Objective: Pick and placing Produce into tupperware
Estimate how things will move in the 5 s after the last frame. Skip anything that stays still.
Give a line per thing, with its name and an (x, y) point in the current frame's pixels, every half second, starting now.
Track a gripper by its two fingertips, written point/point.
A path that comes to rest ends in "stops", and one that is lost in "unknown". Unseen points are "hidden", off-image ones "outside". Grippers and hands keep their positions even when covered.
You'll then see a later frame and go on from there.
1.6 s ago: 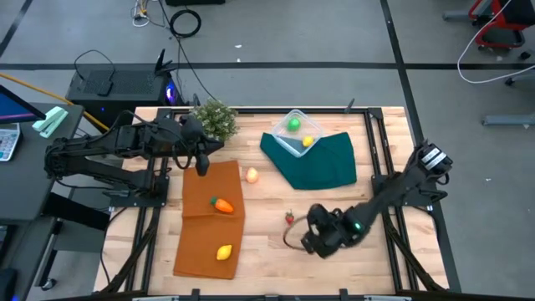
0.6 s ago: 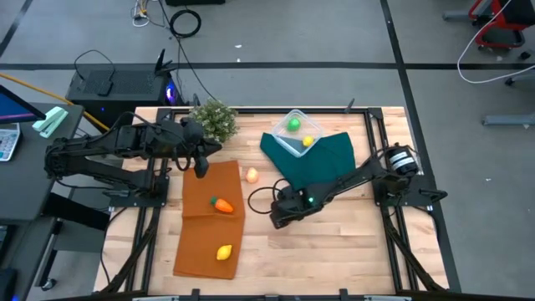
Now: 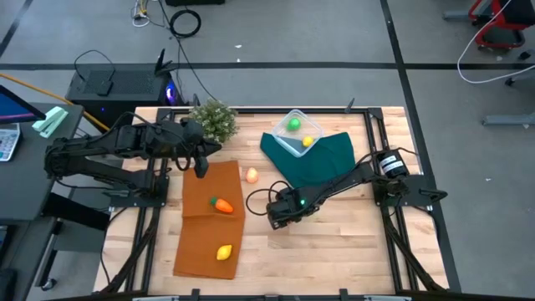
robot's right gripper: (282, 221)/(296, 215) (285, 221)/(294, 217) (285, 221)/(290, 219) (285, 222)/(290, 220) (281, 202)/(286, 200) (286, 148)/(291, 147) (291, 132)/(296, 131) (295, 126)/(299, 124) (293, 137)/(297, 136) (295, 144)/(299, 142) (295, 146)/(299, 144)

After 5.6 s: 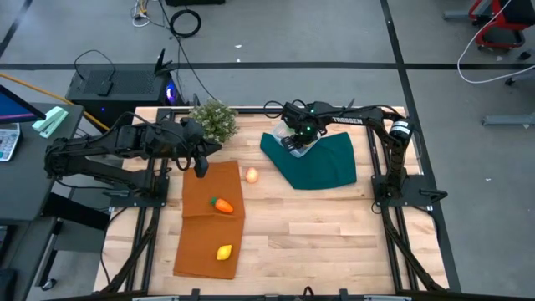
robot's left gripper: (221, 146)/(222, 147) (221, 146)/(222, 147) (221, 146)/(222, 147) (220, 155)/(221, 156) (221, 190)/(221, 193) (235, 222)/(234, 224) (232, 235)/(235, 241) (218, 238)/(225, 249) (222, 239)/(229, 252) (222, 240)/(231, 252) (223, 245)/(231, 257)
robot's right gripper: (296, 147)/(301, 145) (295, 147)/(302, 143) (305, 141)/(312, 138) (308, 172)/(314, 166) (306, 194)/(313, 189) (318, 213)/(324, 207) (322, 218)/(328, 212) (322, 217)/(328, 211) (321, 218)/(331, 210) stops

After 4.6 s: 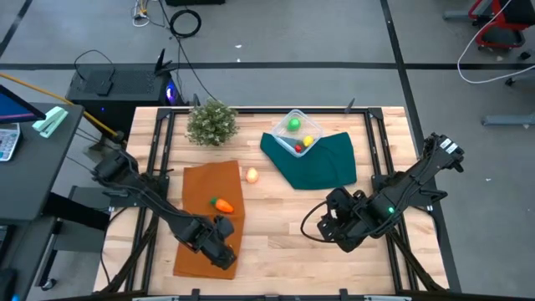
robot's left gripper: (221, 242)/(230, 254) (223, 245)/(231, 257) (221, 243)/(232, 258) (220, 245)/(230, 259) (221, 248)/(228, 257) (220, 247)/(226, 257) (226, 244)/(229, 252) (219, 232)/(226, 250) (215, 230)/(222, 249) (218, 233)/(224, 250) (219, 235)/(223, 246)

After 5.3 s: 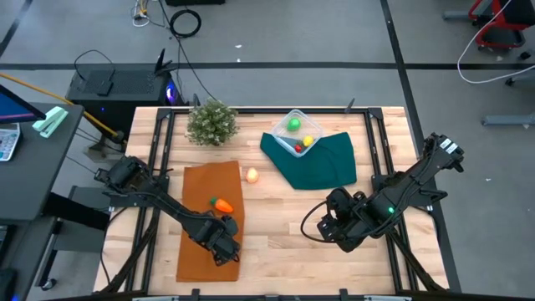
yellow toy lemon: hidden hidden hidden hidden hidden (292, 157) (292, 133) (294, 125) (293, 117) (297, 122) (295, 121)
robot's left gripper: (218, 235)/(223, 246) (221, 236)/(225, 247) (220, 235)/(224, 246) (235, 230)/(239, 241) (269, 192)/(274, 203) (288, 154)/(296, 162) (293, 127)/(301, 133) (292, 125)/(301, 131) (293, 117)/(300, 123) (297, 122)/(304, 128) (295, 123)/(302, 129)
robot's right gripper: (323, 218)/(333, 211) (323, 218)/(333, 211) (325, 222)/(334, 214) (332, 233)/(341, 225) (338, 242)/(346, 234) (338, 243)/(346, 234) (333, 236)/(341, 228) (325, 223)/(333, 216) (312, 208)/(322, 203) stops

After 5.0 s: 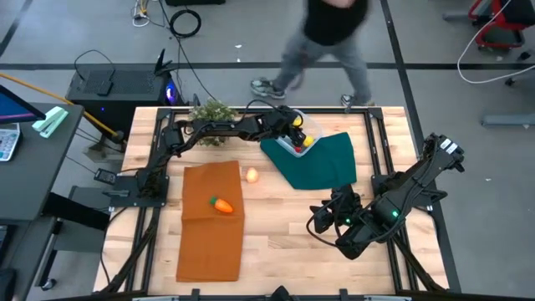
yellow toy lemon: (295, 121) hidden hidden hidden (290, 132) stops
robot's left gripper: (295, 123)/(302, 129) (290, 131)/(297, 137) (288, 133)/(295, 140) (290, 131)/(299, 140) (291, 121)/(298, 131) (242, 163)/(246, 176) (230, 195)/(229, 209) (229, 208)/(226, 220) (221, 202)/(218, 213) (226, 197)/(222, 212) (223, 196)/(219, 212)

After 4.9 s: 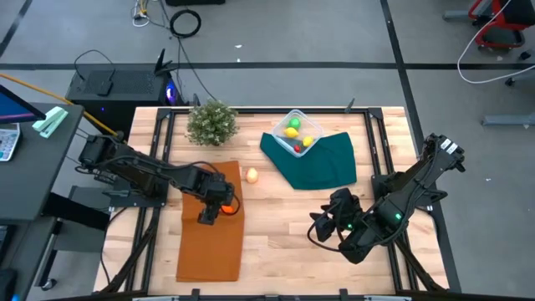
orange toy carrot: (222, 205) (222, 205) (222, 205) (223, 206) (232, 204) (258, 191) (284, 178) (283, 183) stops
robot's left gripper: (223, 196)/(219, 212) (223, 198)/(219, 213) (226, 199)/(222, 212) (224, 204)/(222, 213) (232, 204)/(230, 213) (263, 180)/(263, 190) (288, 149)/(290, 157) (290, 156)/(291, 158) (290, 158)/(290, 160) (280, 143)/(280, 143) (253, 162)/(253, 162)

